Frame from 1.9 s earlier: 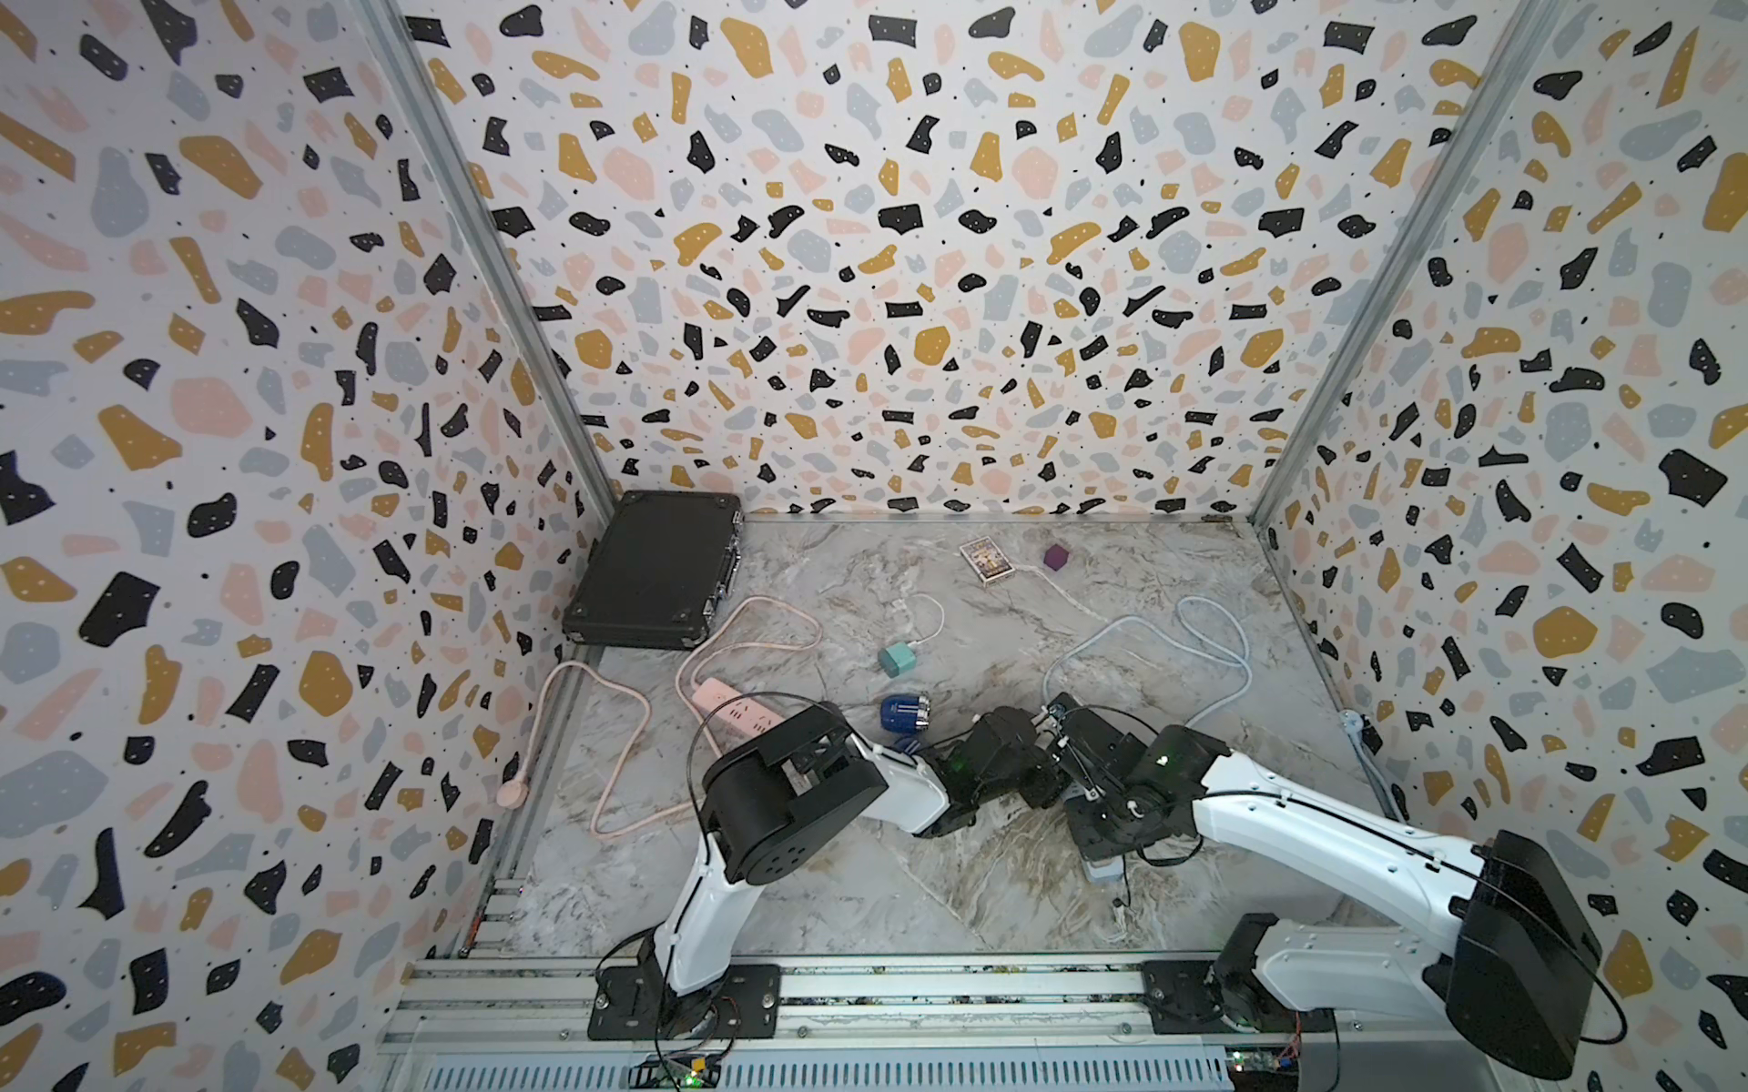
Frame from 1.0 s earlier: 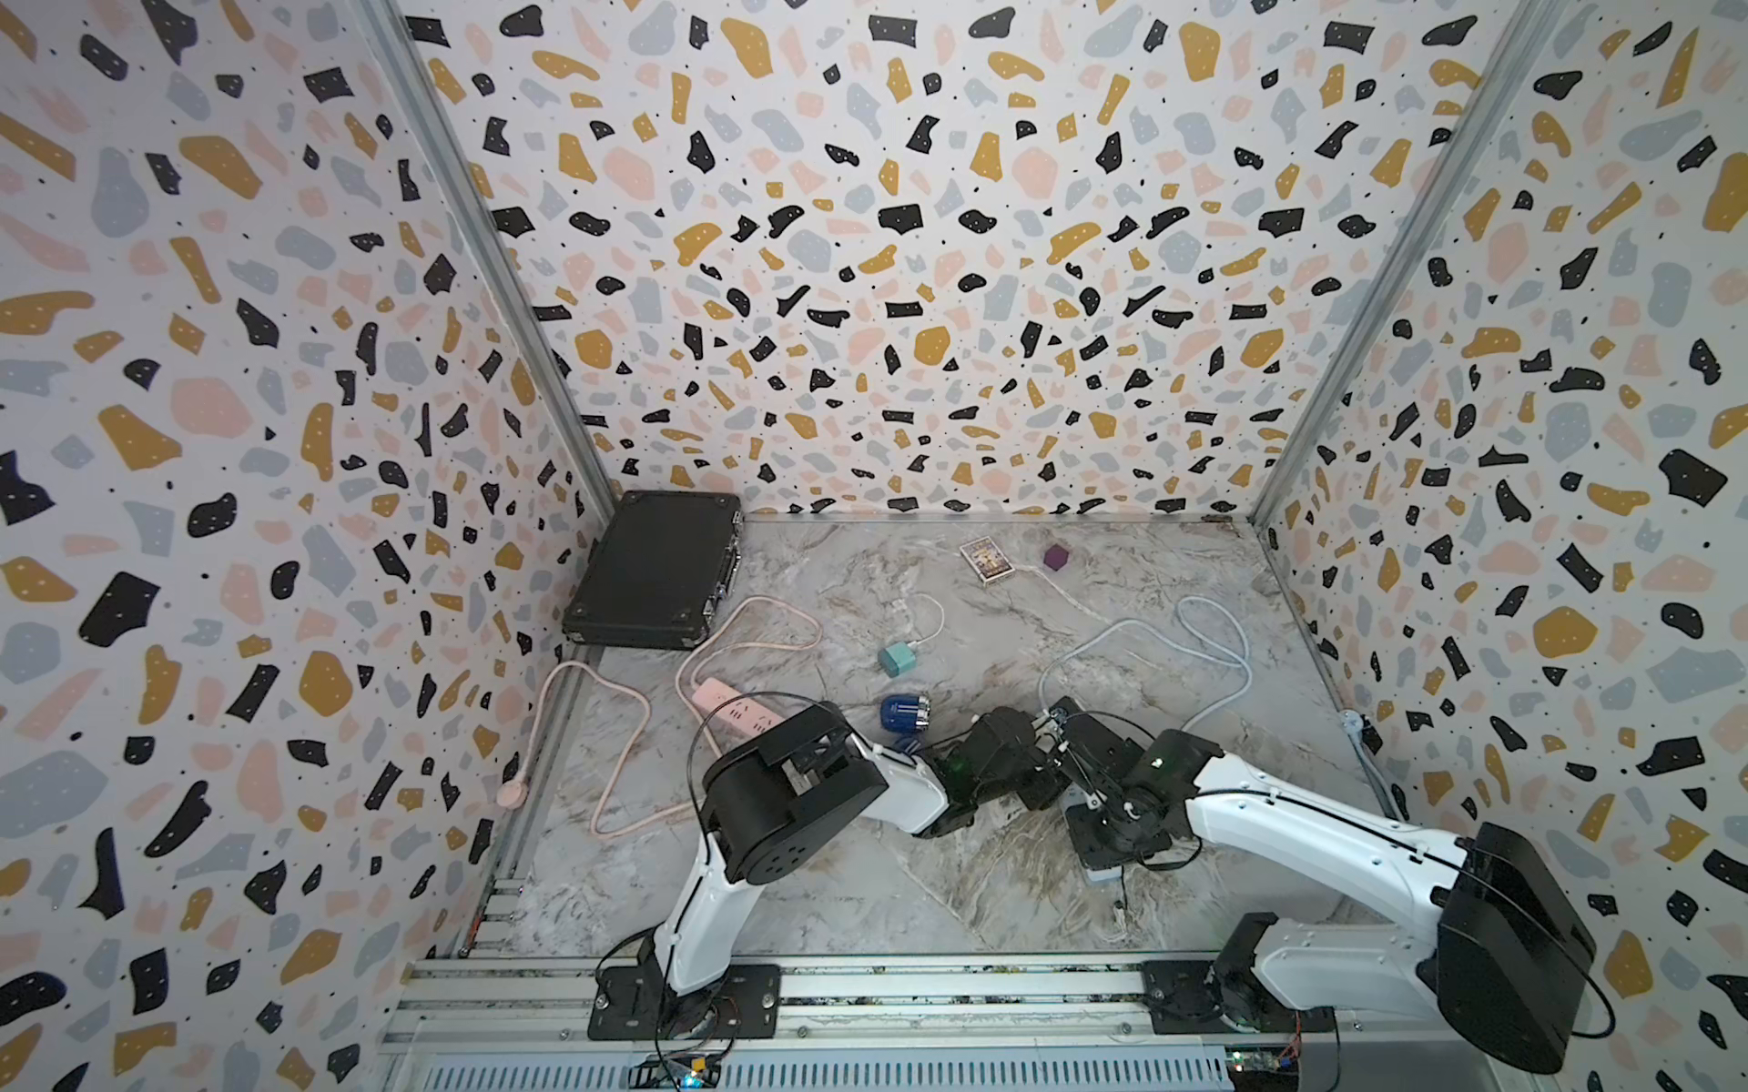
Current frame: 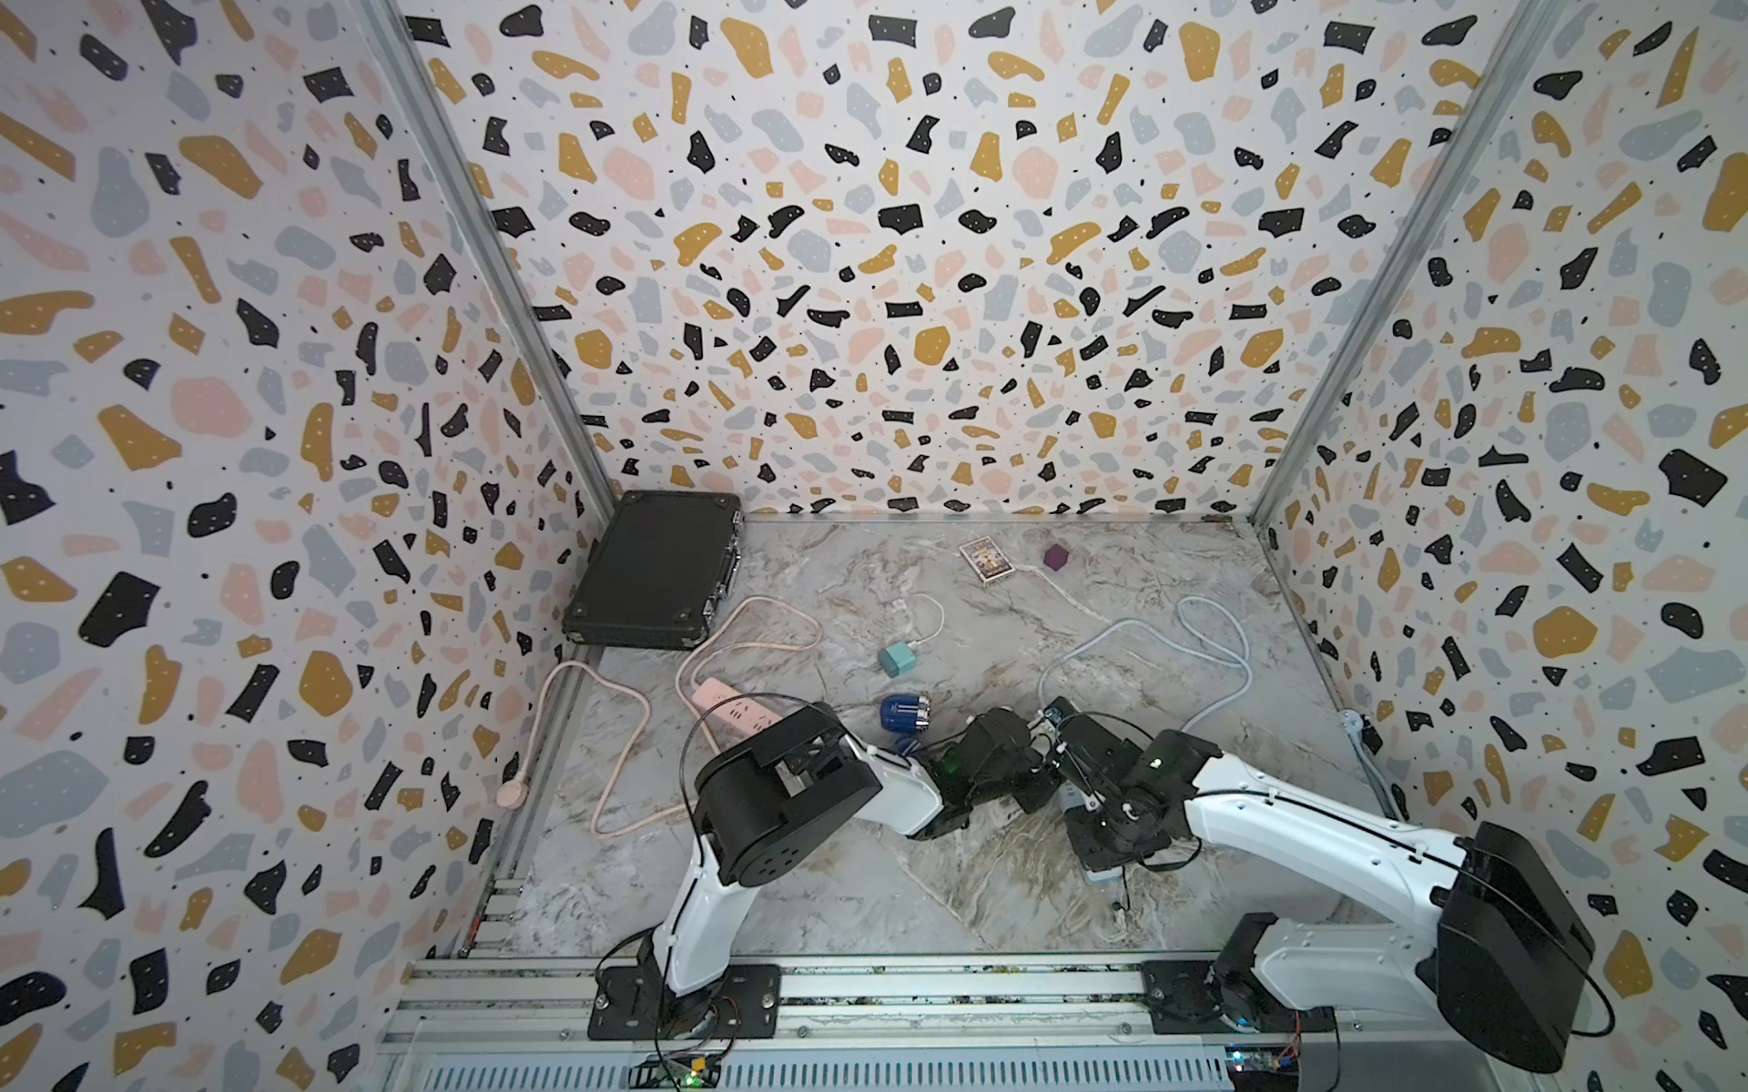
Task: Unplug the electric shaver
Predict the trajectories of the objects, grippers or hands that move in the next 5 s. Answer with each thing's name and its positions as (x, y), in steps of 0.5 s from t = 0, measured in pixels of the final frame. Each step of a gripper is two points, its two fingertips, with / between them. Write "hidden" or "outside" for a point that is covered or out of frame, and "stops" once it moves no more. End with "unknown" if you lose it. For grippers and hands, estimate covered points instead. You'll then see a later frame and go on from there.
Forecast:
robot's left gripper: (1060, 746)/(1081, 775) (1059, 745)/(1082, 775) (1063, 747)/(1081, 771) (1074, 744)/(1093, 768) (1085, 749)/(1104, 772) (1086, 755)/(1103, 780) (1069, 757)/(1105, 823) (1003, 704)/(1047, 768) (855, 643)/(922, 687) (830, 671)/(898, 713) (824, 672)/(894, 713)
robot's right gripper: (1086, 854)/(1105, 848) (1088, 851)/(1107, 845) (1086, 849)/(1105, 844) (1102, 840)/(1121, 834) (1117, 842)/(1137, 835) (1116, 837)/(1136, 830) (1099, 801)/(1119, 795) (1111, 784)/(1131, 778) (1019, 749)/(1036, 744) (942, 722)/(956, 718) (933, 710)/(948, 708)

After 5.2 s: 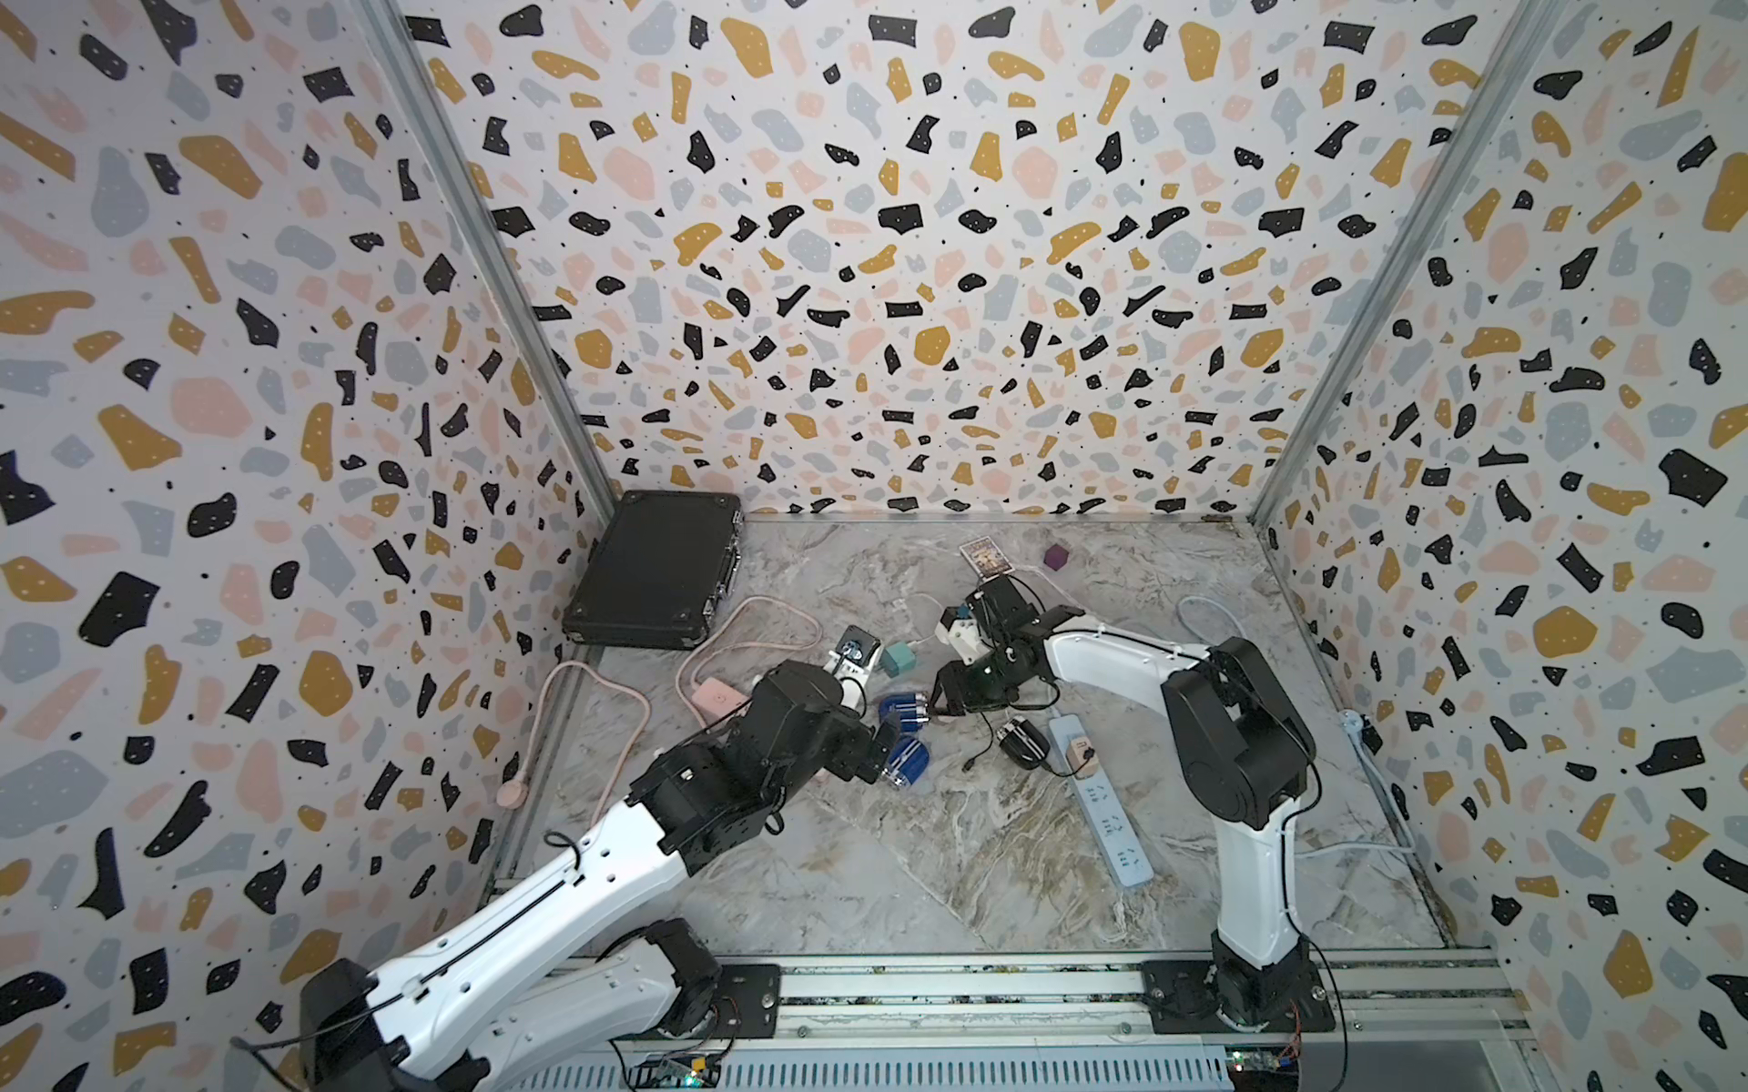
robot's left gripper: (825, 672)/(895, 714) (839, 678)/(905, 724) (894, 715)/(941, 776) (941, 712)/(972, 780) (996, 682)/(1013, 751) (1026, 717)/(1029, 787) (1042, 706)/(1041, 774) (1040, 712)/(1040, 773) (1022, 739)/(1023, 793) stops
robot's right gripper: (929, 710)/(954, 706) (934, 693)/(974, 687) (1025, 707)/(1072, 703) (1070, 712)/(1125, 706) (1092, 745)/(1147, 745) (1094, 760)/(1147, 760) (1094, 766)/(1146, 766) stops

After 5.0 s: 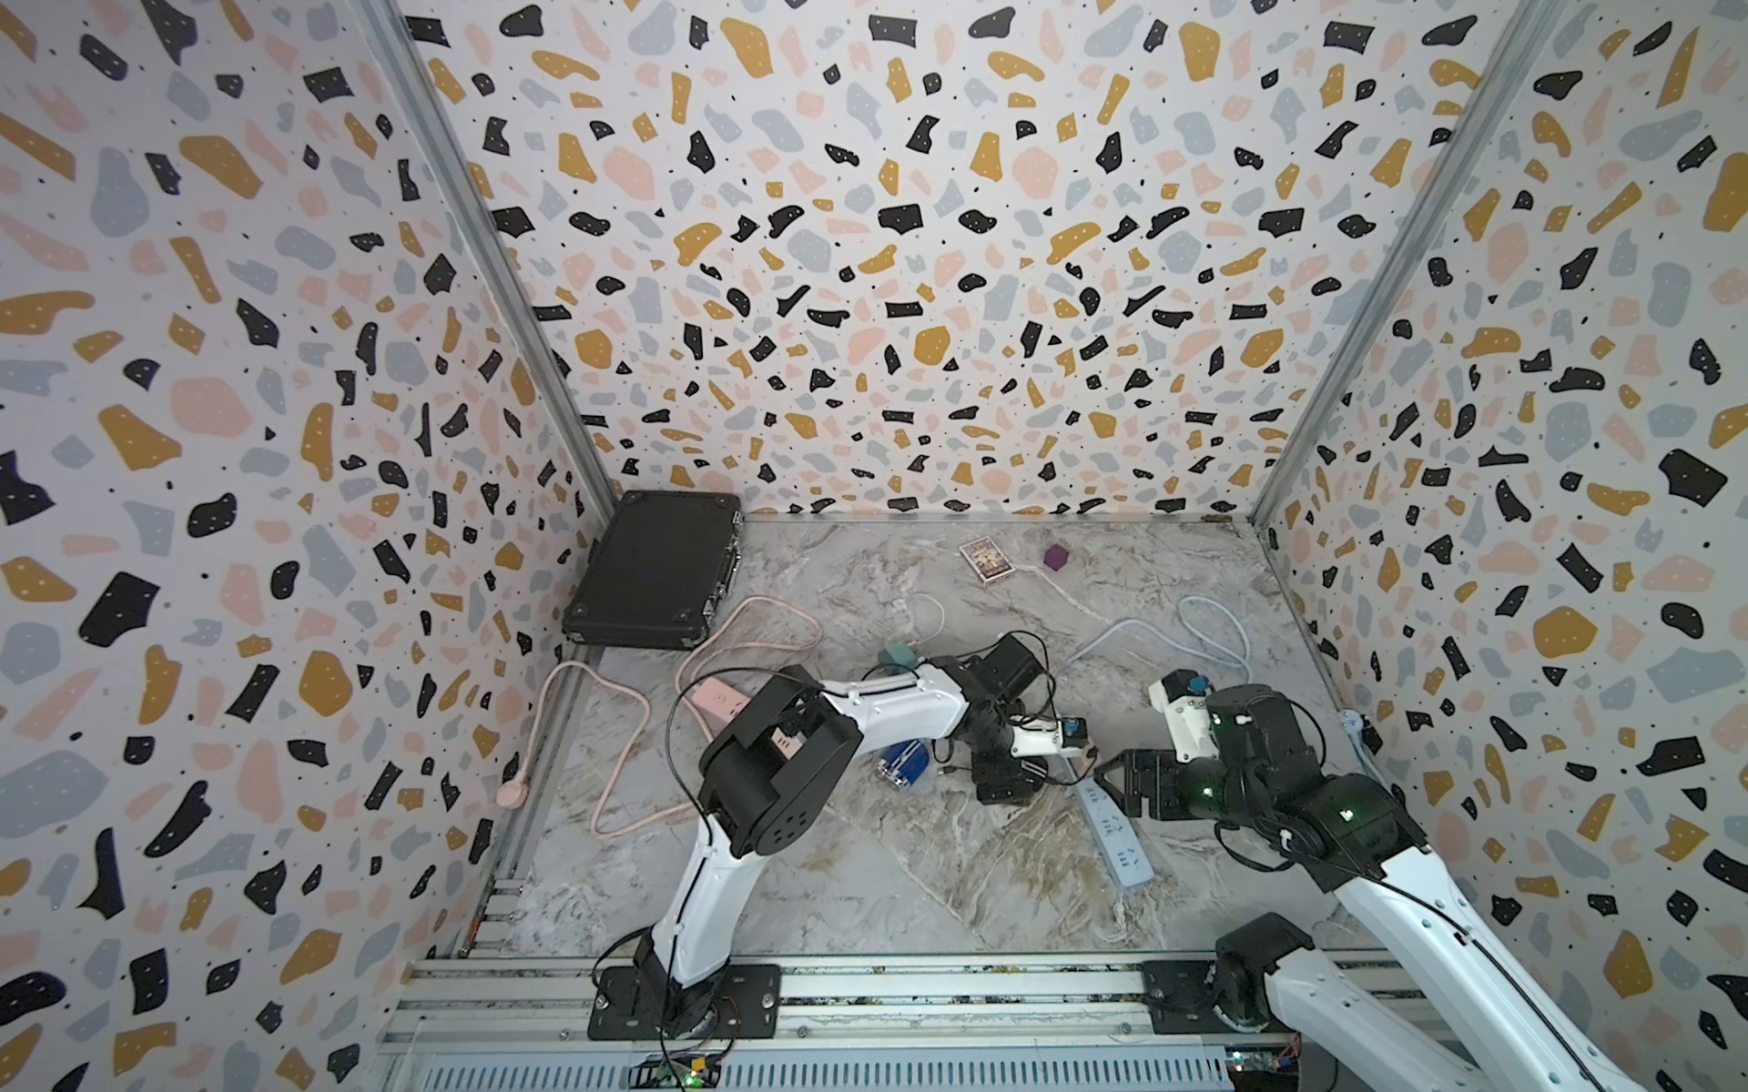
robot's right gripper: (1096, 774)/(1150, 774) (1099, 775)/(1153, 775) (1100, 776)/(1147, 777) (1071, 791)/(1102, 803) (1056, 774)/(1069, 792) (1056, 757)/(1065, 775) (1054, 755)/(1063, 773) (1054, 742)/(1061, 755) (1052, 743)/(1057, 753) stops

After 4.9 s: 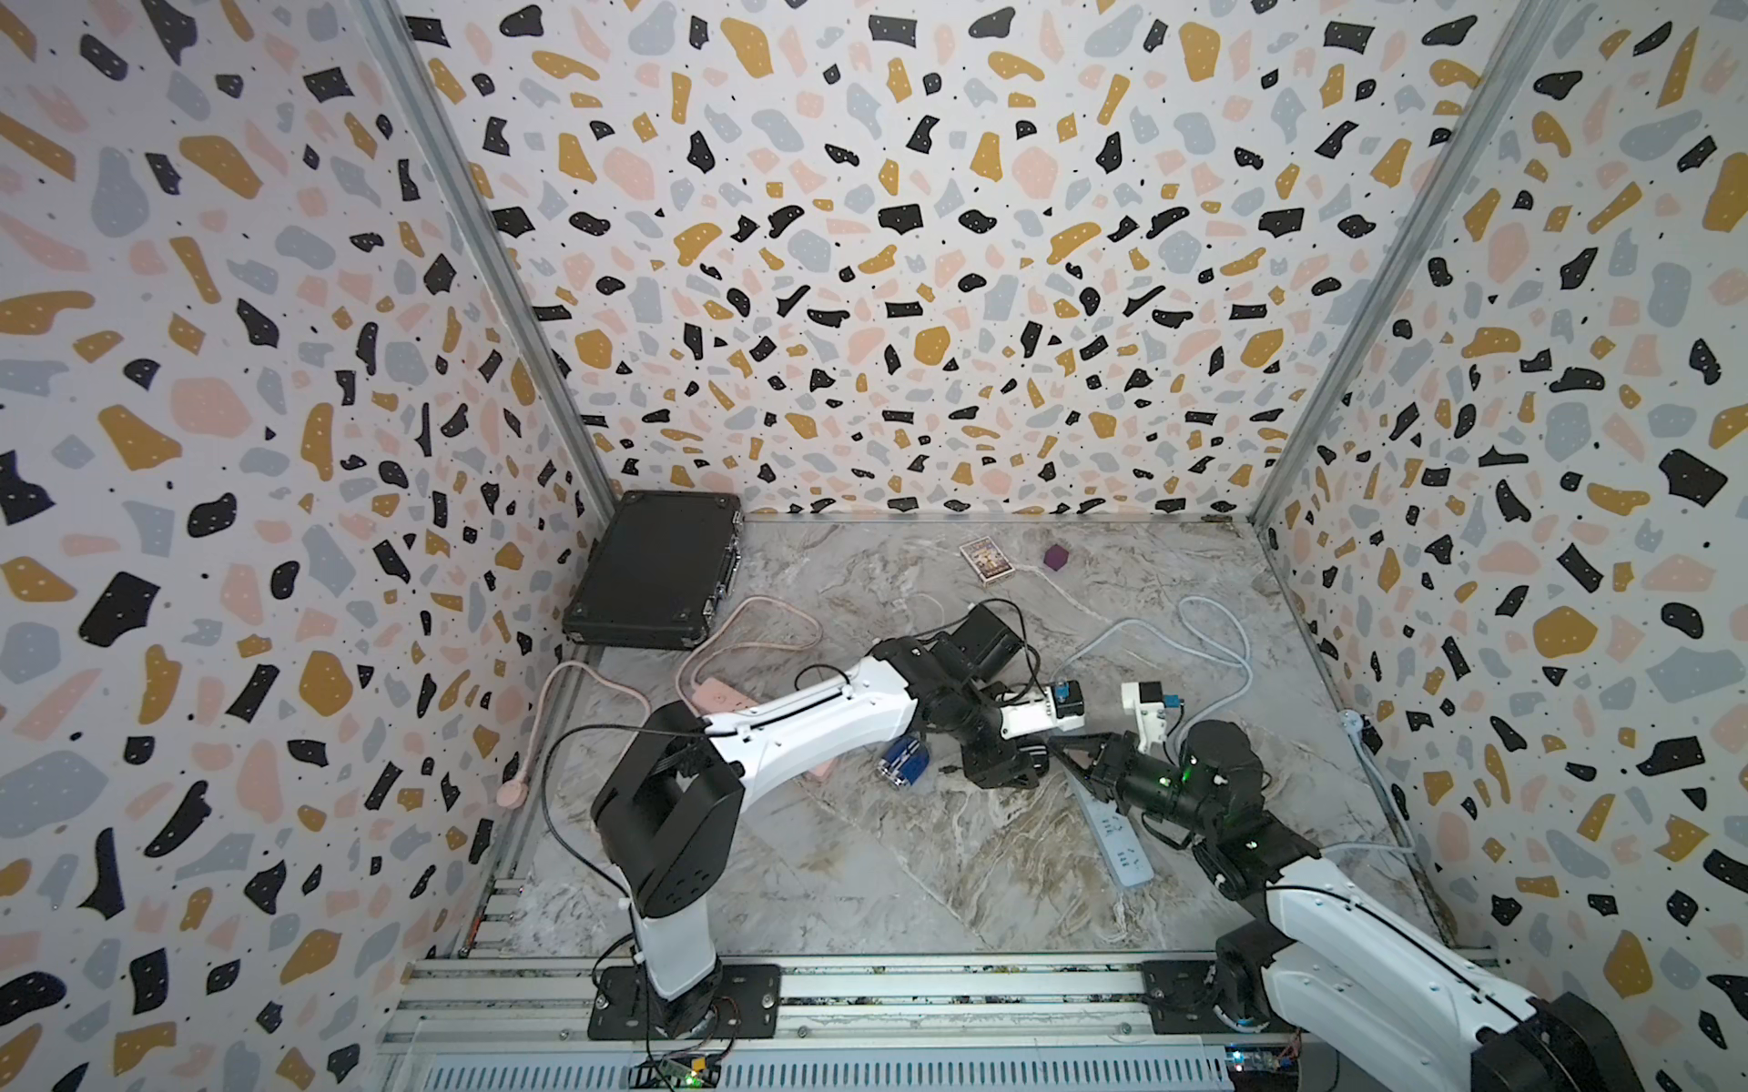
black electric shaver: (1022, 759) (1024, 762) (1026, 768) (1030, 768) (1036, 765) (1040, 764) (1032, 767) (1003, 776) (976, 747) (964, 702) (953, 672)
robot's left gripper: (1028, 745)/(1035, 785) (1029, 745)/(1036, 785) (1030, 753)/(1036, 793) (1033, 748)/(1038, 788) (1037, 747)/(1043, 788) (1041, 746)/(1046, 787) (1043, 746)/(1048, 787) (1000, 766)/(1007, 804) (967, 719)/(983, 754) (963, 676)/(982, 709) (955, 653)/(974, 682)
robot's right gripper: (1050, 742)/(1051, 744) (1052, 742)/(1053, 744) (1056, 750)/(1057, 752) (1061, 747)/(1063, 748) (1067, 747)/(1069, 749) (1072, 746)/(1073, 748) (1075, 747)/(1076, 749) (1097, 735)/(1098, 738) (1087, 755)/(1089, 757) (1076, 780)/(1078, 782) (1070, 803)/(1082, 809)

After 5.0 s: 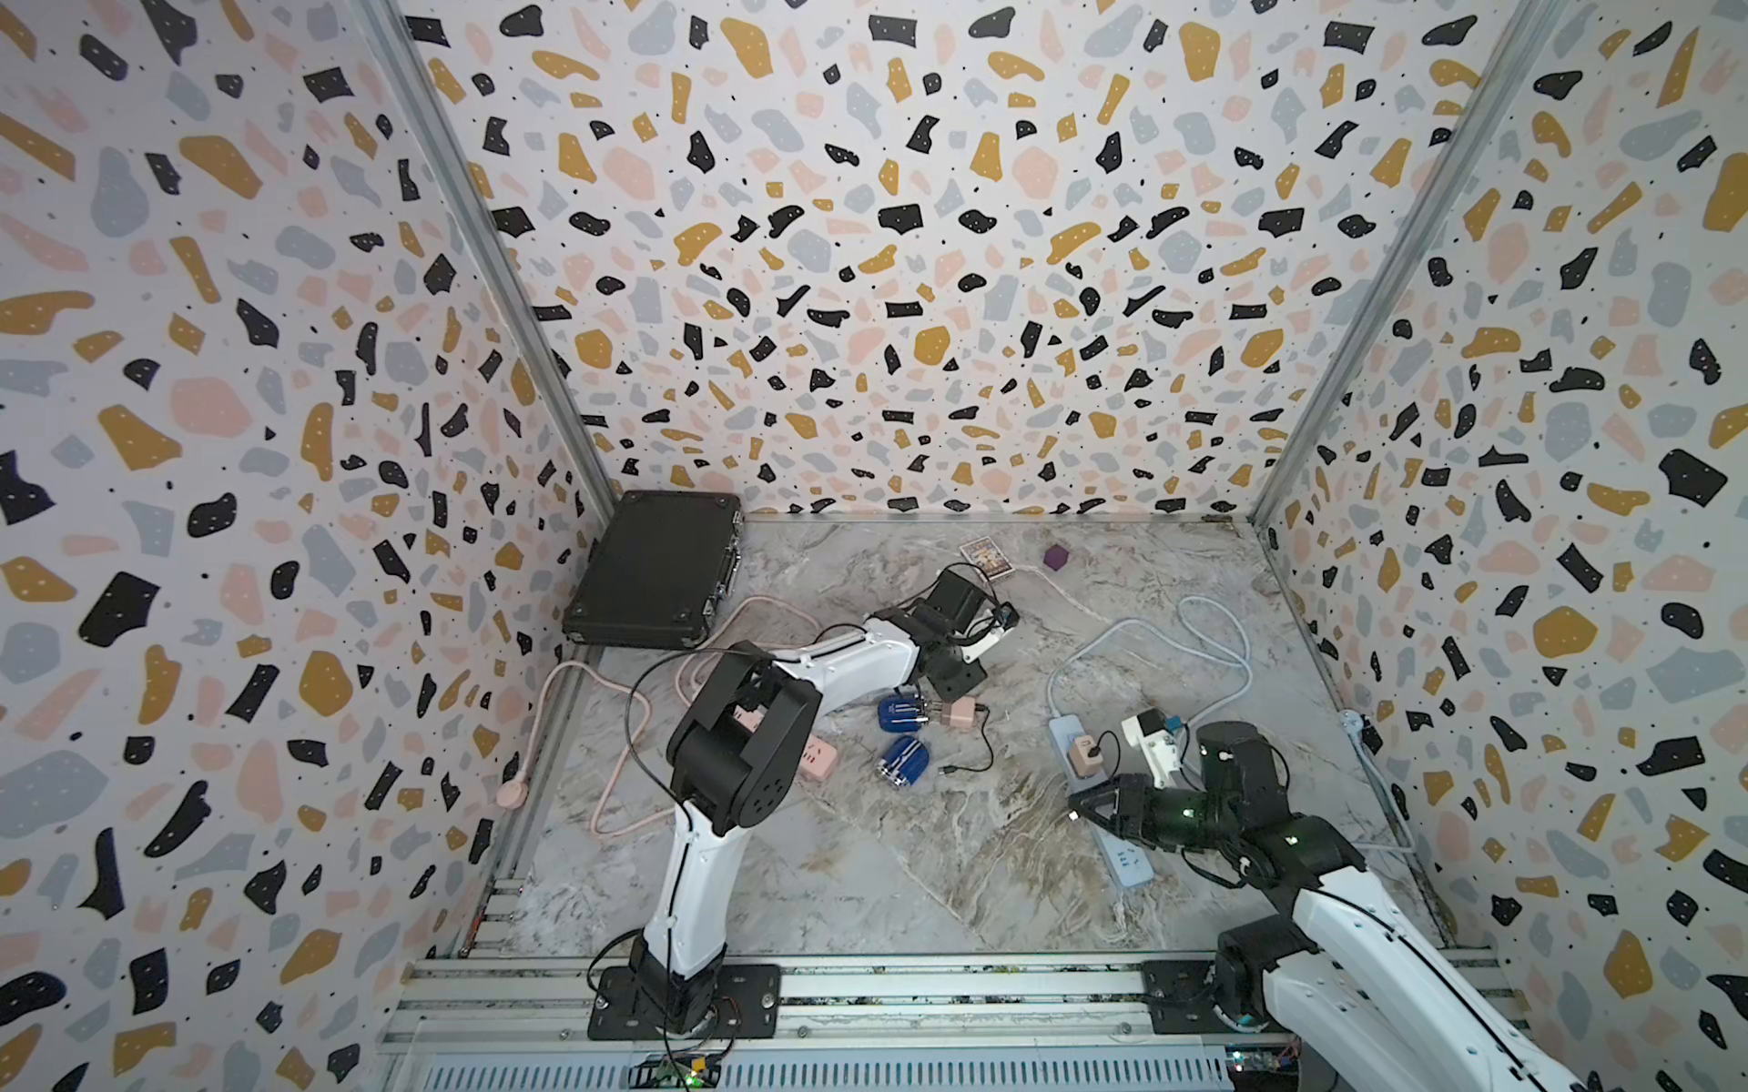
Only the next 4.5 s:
light blue power strip: (1101, 800) (1101, 800) (1101, 800) (1101, 800) (1101, 800) (1101, 800) (1099, 800) (1030, 788) (979, 778) (975, 775)
robot's left gripper: (955, 653)/(974, 682) (947, 652)/(967, 680) (939, 621)/(976, 667) (945, 623)/(989, 679) (913, 688)/(962, 746) (909, 712)/(959, 768) (910, 713)/(961, 768) (906, 717)/(956, 772) (869, 703)/(926, 757) (889, 735)/(940, 792)
robot's right gripper: (1070, 803)/(1082, 809) (1079, 810)/(1102, 818) (1084, 787)/(1111, 794) (1066, 762)/(1101, 759) (1081, 739)/(1126, 728) (1096, 830)/(1141, 828) (1093, 850)/(1145, 852) (1023, 854)/(1066, 849) (925, 785)/(970, 771) (988, 768)/(1037, 743)

